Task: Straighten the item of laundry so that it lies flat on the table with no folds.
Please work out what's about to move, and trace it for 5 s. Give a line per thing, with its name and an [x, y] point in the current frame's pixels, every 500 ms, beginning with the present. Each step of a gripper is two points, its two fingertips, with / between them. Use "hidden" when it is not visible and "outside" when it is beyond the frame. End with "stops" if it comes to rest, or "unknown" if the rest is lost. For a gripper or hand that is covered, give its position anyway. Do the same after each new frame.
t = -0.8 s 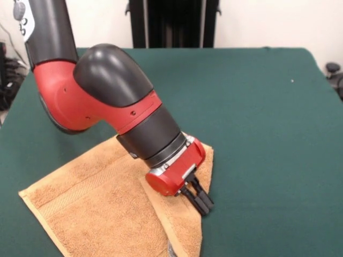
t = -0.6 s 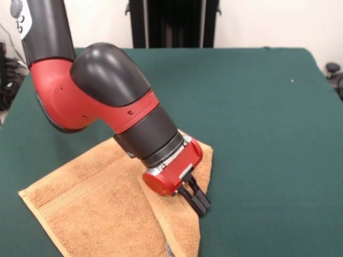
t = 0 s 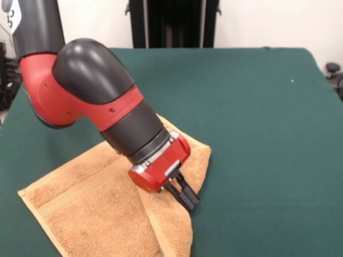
gripper: [194, 201]/[194, 201] [169, 193]/[169, 193] [151, 191]/[151, 191] [147, 187]/[147, 187] [150, 184]/[150, 184] [148, 184]/[148, 184] [145, 183]/[145, 183] [135, 183]/[135, 183] [139, 186]/[139, 186] [146, 188]/[146, 188] [167, 188]/[167, 188]

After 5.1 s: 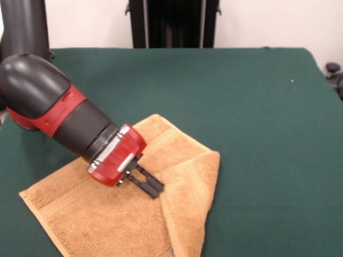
orange towel: [131, 200] [137, 201] [139, 201] [143, 202] [147, 202] stops
gripper: [150, 189]/[150, 189] [174, 188]/[174, 188] [202, 176]/[202, 176] [210, 178]/[210, 178] [232, 188]/[232, 188] [265, 194]/[265, 194] [285, 201]/[285, 201] [252, 163]/[252, 163] [181, 135]/[181, 135] [126, 126]/[126, 126] [93, 130]/[93, 130]

